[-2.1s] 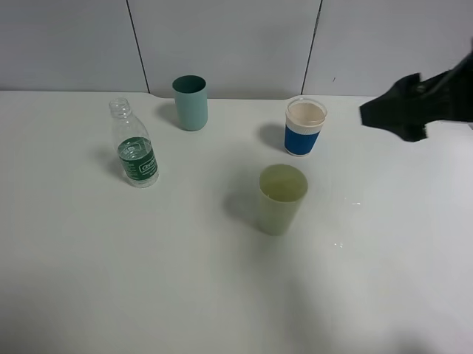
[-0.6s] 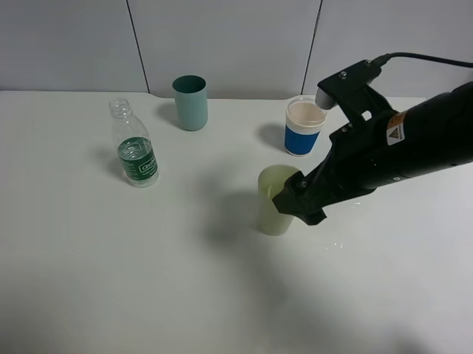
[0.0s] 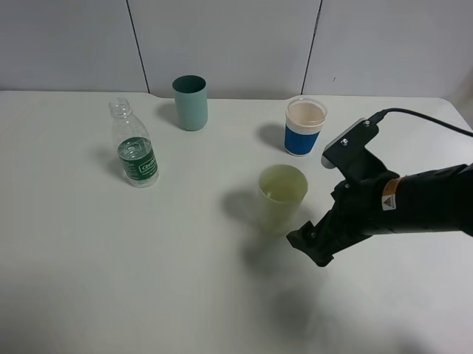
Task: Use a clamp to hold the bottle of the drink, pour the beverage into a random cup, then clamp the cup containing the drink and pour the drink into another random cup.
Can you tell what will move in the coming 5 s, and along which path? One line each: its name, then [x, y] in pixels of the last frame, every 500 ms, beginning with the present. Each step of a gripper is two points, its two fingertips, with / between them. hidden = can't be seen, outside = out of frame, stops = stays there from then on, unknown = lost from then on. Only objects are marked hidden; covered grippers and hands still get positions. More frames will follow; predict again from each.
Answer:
pale green cup: [281, 199] [281, 199] [281, 199] [277, 199] [273, 199] [275, 191] [300, 151] [338, 125] [372, 100] [391, 91] [392, 91]
black robot gripper: [287, 237]/[314, 218] [267, 233]/[303, 208] [247, 229]/[293, 198] [247, 224]/[290, 199] [247, 220]/[287, 199] [251, 209]/[289, 192] [269, 168]/[314, 154] [302, 140]/[347, 126] [336, 113]/[376, 103] [358, 103]/[393, 94] [364, 101]/[394, 90]

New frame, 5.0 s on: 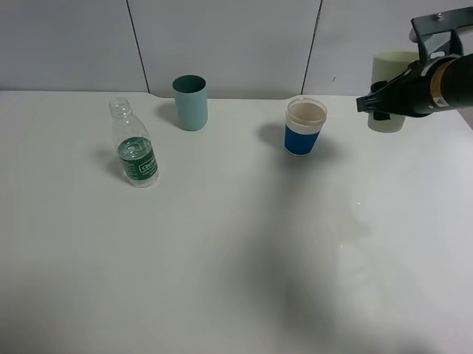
pale green cup: [392, 91] [363, 90] [355, 86] [358, 83] [362, 80] [364, 78] [365, 74] [366, 73] [366, 71] stops
black robot gripper: [364, 101]/[394, 90] [341, 99]/[371, 87] [335, 95]/[364, 83] [338, 96]/[366, 80] [343, 96]/[369, 77] [346, 99]/[369, 75] [350, 99]/[370, 73] [352, 98]/[371, 71] [355, 96]/[371, 70] stops

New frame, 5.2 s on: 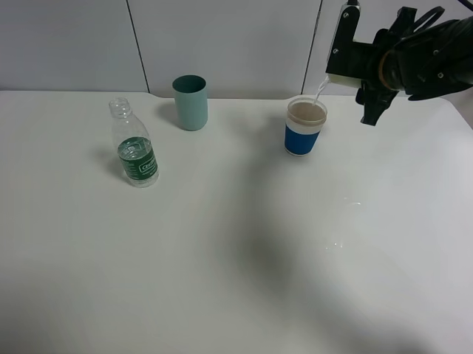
pale green cup: [366, 69] [367, 68] [369, 68] [370, 68] [370, 68] [368, 68] [354, 62] [303, 42] [253, 25] [256, 58] [256, 110]
black robot gripper: [357, 97]/[371, 68] [360, 96]/[372, 67] [364, 95]/[373, 66] [369, 95]/[374, 66] [370, 95]/[374, 66] [365, 94]/[373, 66] [333, 79]/[362, 65] [277, 53]/[314, 45] [223, 41]/[266, 30] [223, 83]/[271, 67] [228, 128]/[270, 115]

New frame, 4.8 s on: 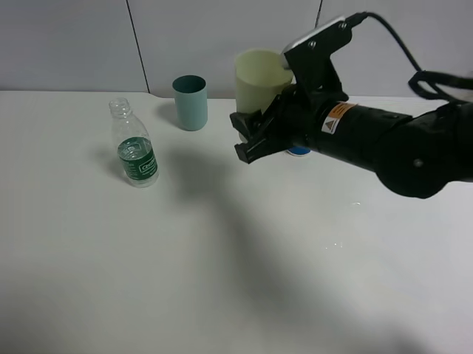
pale green cup: [262, 97] [247, 127] [225, 126] [224, 144] [223, 147] stops
black robot gripper: [231, 117]/[275, 103] [223, 143]/[261, 130] [205, 140]/[240, 128] [205, 157]/[239, 144] [202, 160]/[240, 146] [197, 163]/[244, 143] [191, 149]/[240, 128] [194, 107]/[239, 88] outside outside outside

